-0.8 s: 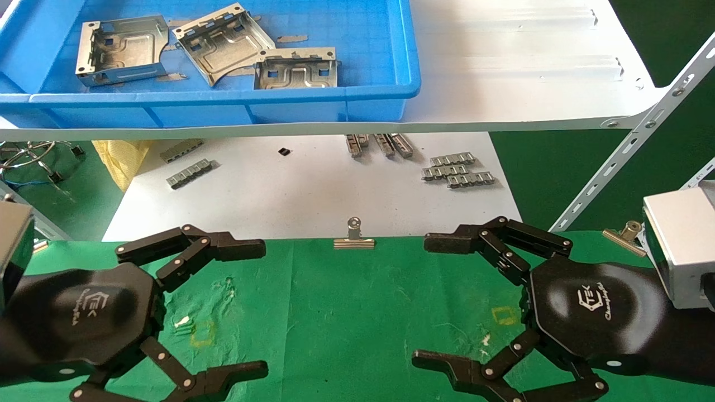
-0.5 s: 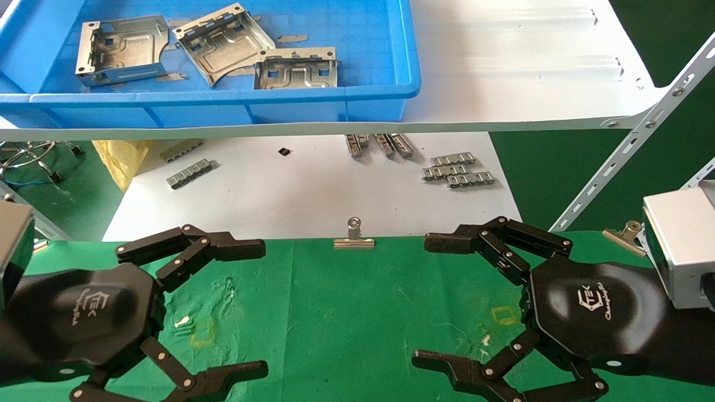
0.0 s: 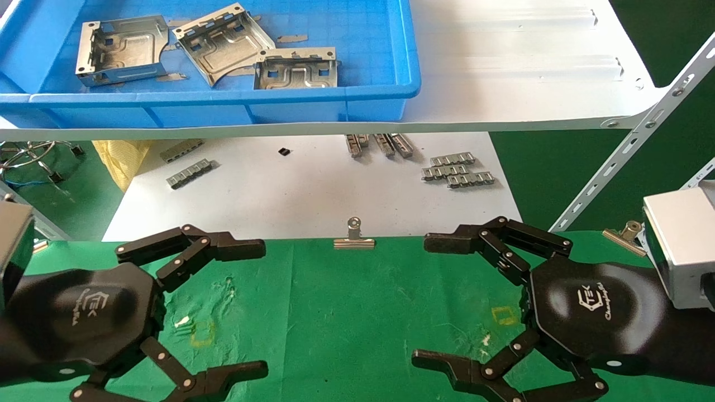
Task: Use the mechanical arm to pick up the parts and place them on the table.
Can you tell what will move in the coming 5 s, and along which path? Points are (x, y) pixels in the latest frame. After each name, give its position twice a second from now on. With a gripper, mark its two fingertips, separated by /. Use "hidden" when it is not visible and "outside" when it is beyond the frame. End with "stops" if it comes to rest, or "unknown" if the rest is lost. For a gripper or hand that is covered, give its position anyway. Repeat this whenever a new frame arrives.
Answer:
stamped metal bracket: (225, 44) (225, 44) (225, 44) (225, 44) (225, 44) (225, 44) (225, 44) (225, 42) (234, 8) (241, 85) (239, 202)
robot's left gripper: (279, 359)/(275, 259) (279, 359)/(275, 259) (279, 353)/(275, 253) (272, 168)/(250, 91) (268, 9)/outside (250, 26)/outside (235, 33)/(203, 5) (227, 29)/(209, 14) outside (262, 3)/outside (238, 194)/(237, 185)
robot's right gripper: (480, 337)/(476, 245) (473, 328)/(471, 250) (463, 308)/(462, 263) (458, 291)/(458, 278) (458, 287)/(458, 282) (458, 287)/(458, 282) (458, 287)/(458, 282) (458, 287)/(458, 282) (458, 288)/(458, 280) (461, 302)/(461, 268) (470, 323)/(469, 253)

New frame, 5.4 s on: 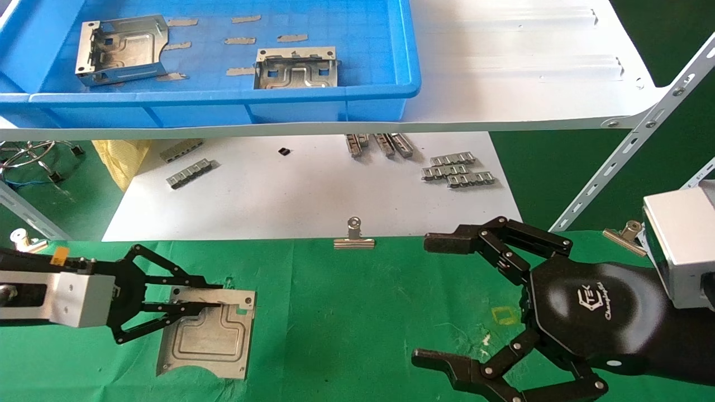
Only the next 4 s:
robot's left gripper: (221, 285)/(222, 277) (213, 306)/(214, 298) (215, 297)/(216, 285) (209, 259)/(201, 234) (211, 265)/(196, 222) (230, 265)/(214, 213) (248, 272)/(234, 212) (264, 299)/(254, 225) (278, 356)/(274, 257)

